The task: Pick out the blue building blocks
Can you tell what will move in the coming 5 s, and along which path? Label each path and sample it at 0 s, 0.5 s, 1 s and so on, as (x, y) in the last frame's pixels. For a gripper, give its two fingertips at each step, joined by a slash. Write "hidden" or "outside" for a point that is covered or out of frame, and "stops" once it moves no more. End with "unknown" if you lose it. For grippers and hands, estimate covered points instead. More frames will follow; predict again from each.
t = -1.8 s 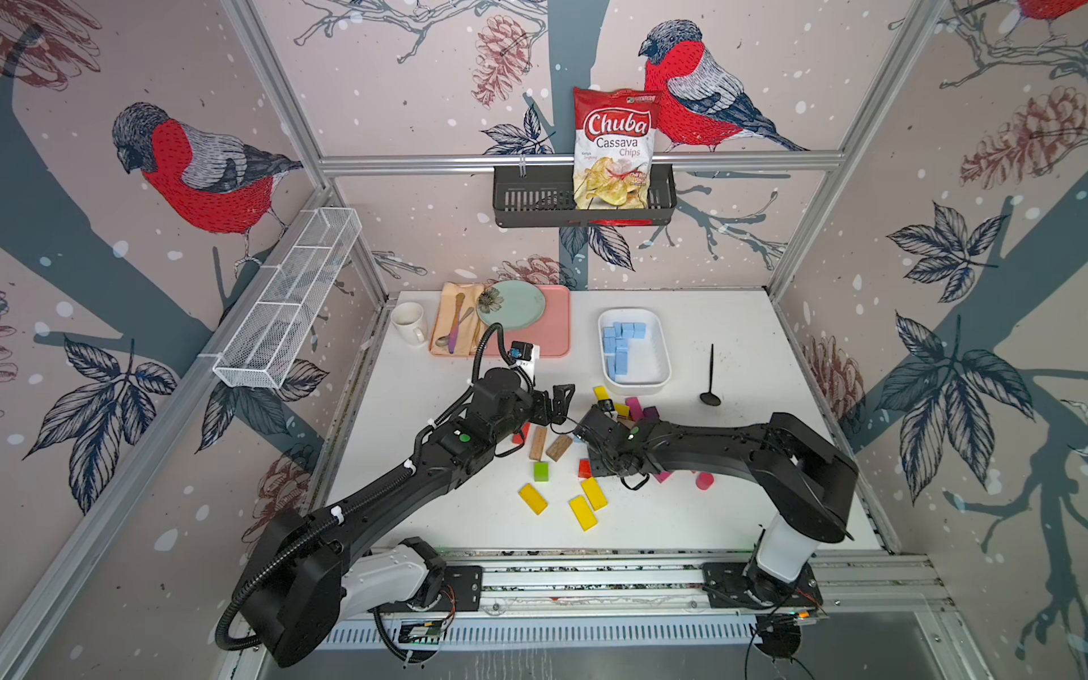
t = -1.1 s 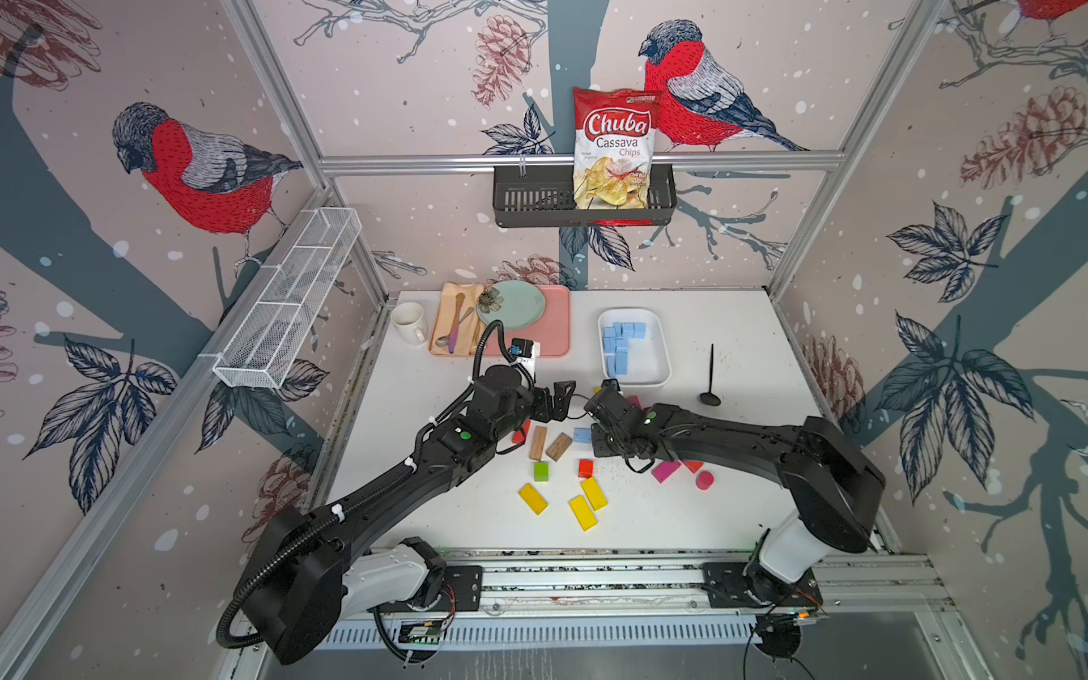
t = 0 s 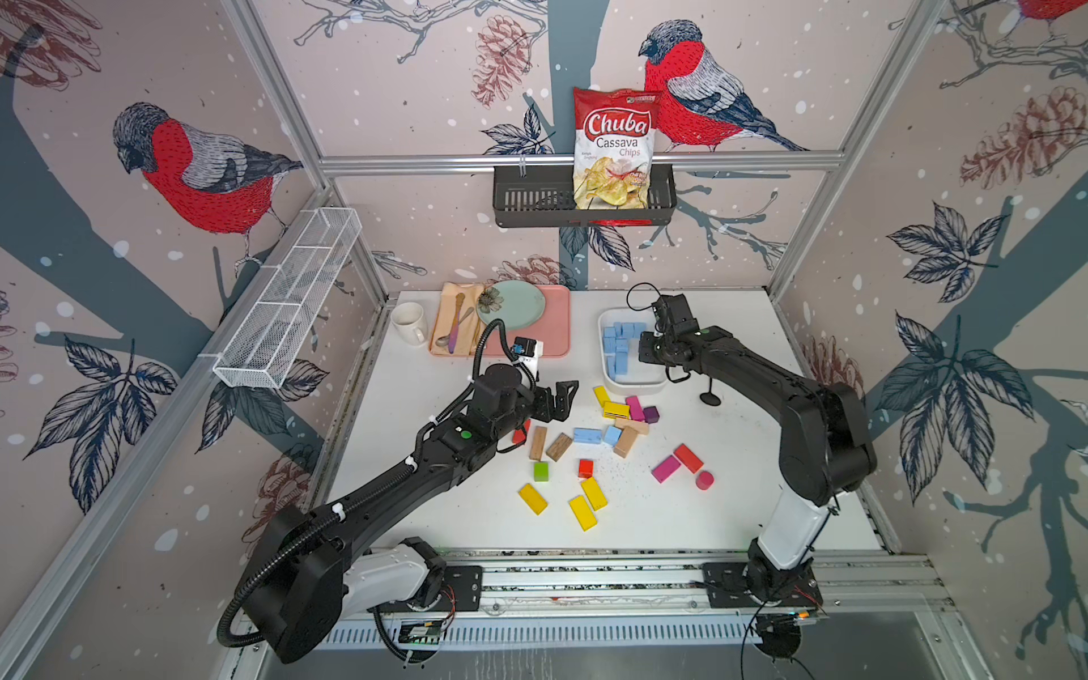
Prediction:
robot's left gripper: (539, 375)/(577, 384) (547, 376)/(583, 390) (552, 377)/(587, 394) (552, 378)/(586, 395) (551, 378)/(586, 395) (552, 379)/(587, 395) (577, 387)/(613, 407) (586, 399)/(622, 417) (591, 403)/(626, 422) (594, 409)/(627, 429) (595, 420)/(622, 437)
robot's right gripper: (642, 349)/(654, 350) (635, 343)/(646, 344) (631, 346)/(642, 346) (627, 345)/(642, 346) (624, 334)/(647, 335) (629, 327)/(659, 328) (630, 370)/(670, 366) (645, 388)/(685, 382) (641, 387)/(679, 380) (639, 389)/(678, 381) (637, 402)/(674, 392)

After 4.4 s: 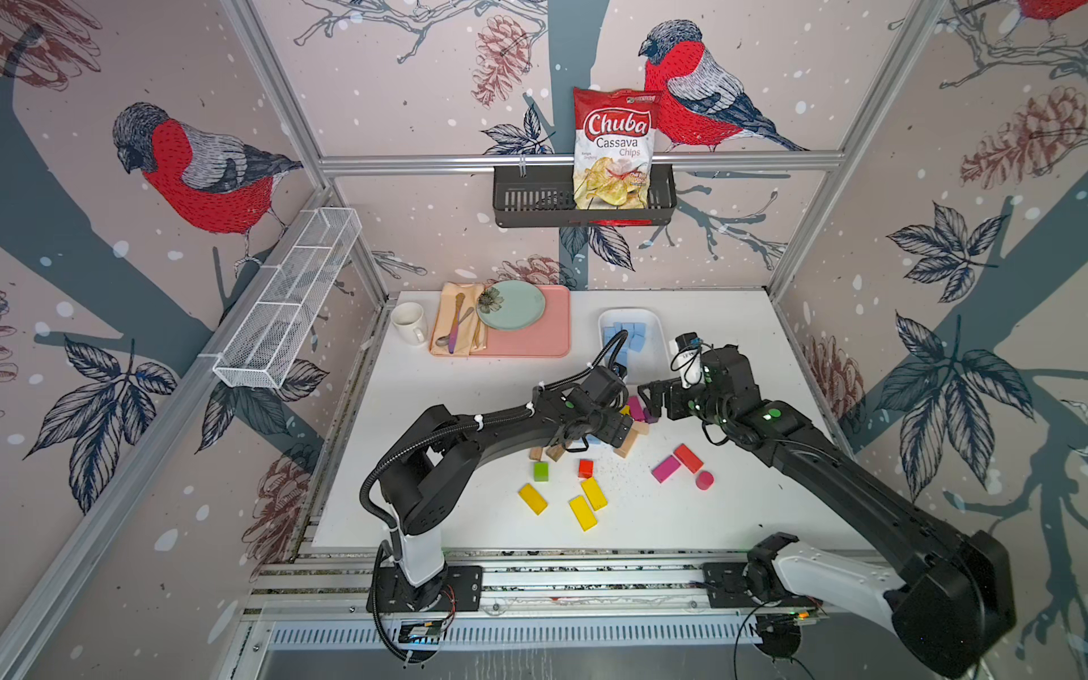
robot's left gripper: (594, 408)/(627, 427) (593, 420)/(622, 438) (601, 419)/(622, 431) (592, 425)/(613, 437) (600, 429)/(609, 434) (606, 385)/(619, 390) (626, 350)/(638, 353) (637, 351)/(648, 353) (642, 351)/(653, 352) (641, 350)/(661, 350) (617, 340)/(642, 345)

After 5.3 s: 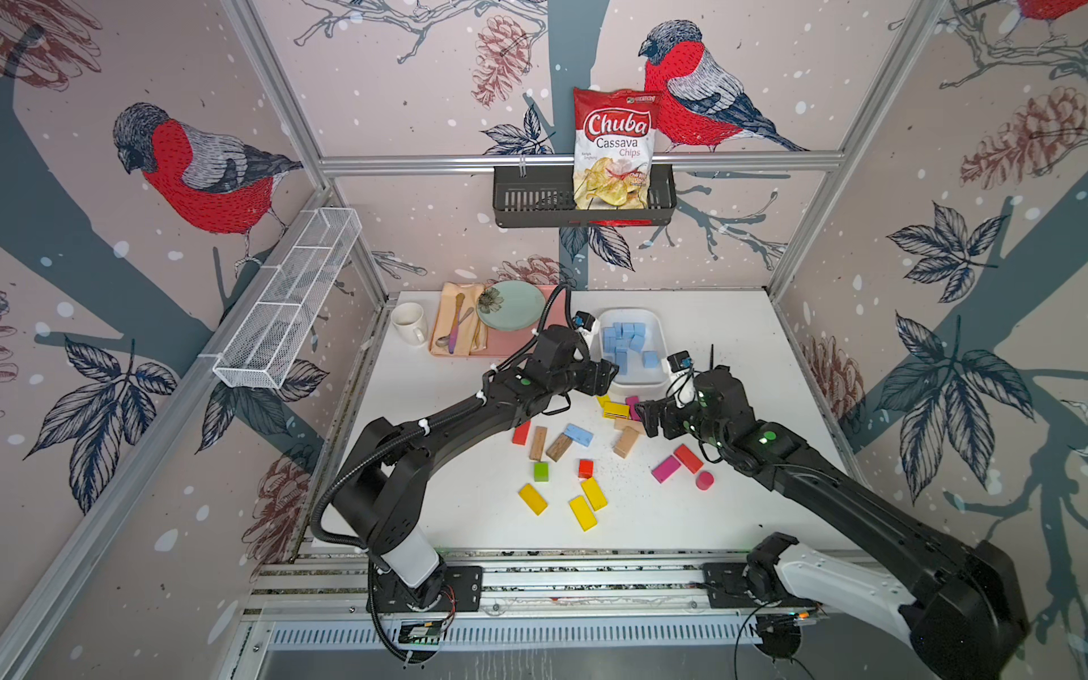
long light blue block: (578, 433) (578, 433) (578, 433) (578, 433) hidden (592, 413) hidden hidden hidden hidden (637, 365)
robot's left gripper: (590, 359)/(618, 368) (545, 372)/(583, 387) (513, 381)/(553, 393) (514, 379)/(554, 393) (521, 381)/(560, 398) (531, 382)/(568, 404) (535, 383)/(571, 405) (536, 384)/(572, 405) (537, 384)/(573, 406) (539, 383)/(574, 405) (523, 374)/(561, 391)
robot's right gripper: (635, 406)/(674, 392) (600, 420)/(634, 398) (577, 433)/(600, 413) (574, 444)/(588, 428) (574, 439)/(581, 431) (583, 423)/(591, 416) (609, 367)/(620, 364) (632, 358)/(643, 358) (631, 358)/(642, 358) (628, 361)/(644, 362) (627, 339)/(653, 342)

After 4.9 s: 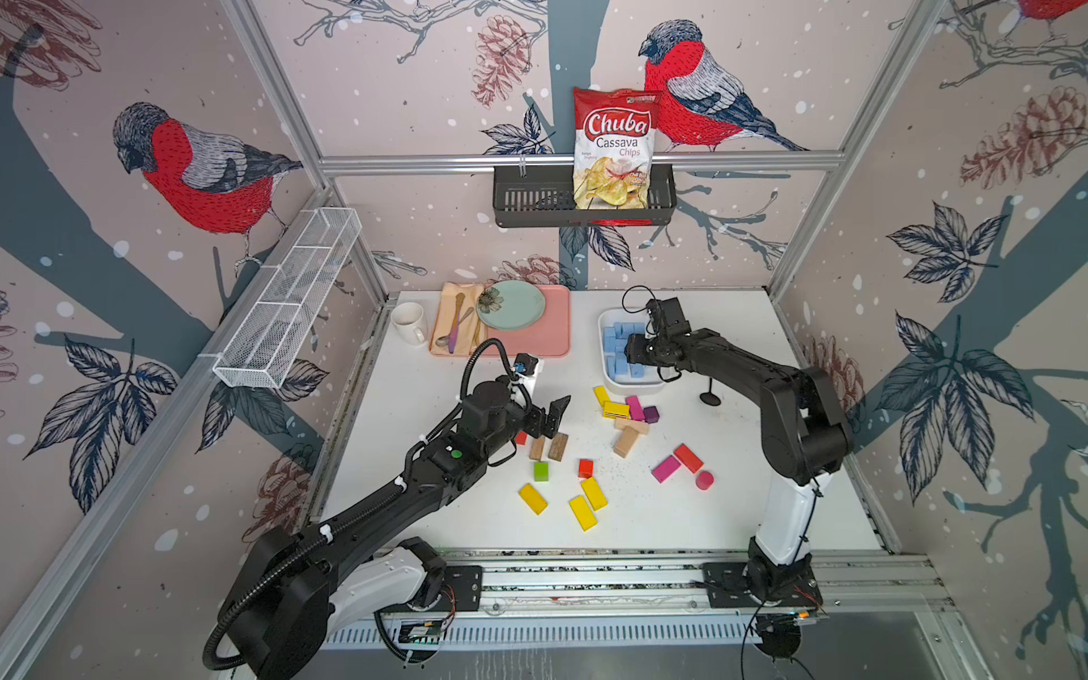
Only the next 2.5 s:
robot's left gripper: (532, 378)/(569, 398) (486, 369)/(531, 377) (428, 378)/(470, 368) (416, 376)/(459, 366) (411, 395)/(453, 385) (415, 395)/(456, 389)
robot's right gripper: (625, 350)/(646, 353) (649, 334)/(689, 335) (729, 368)/(773, 383) (733, 386)/(776, 400) (723, 374)/(766, 384) (725, 373)/(768, 384)

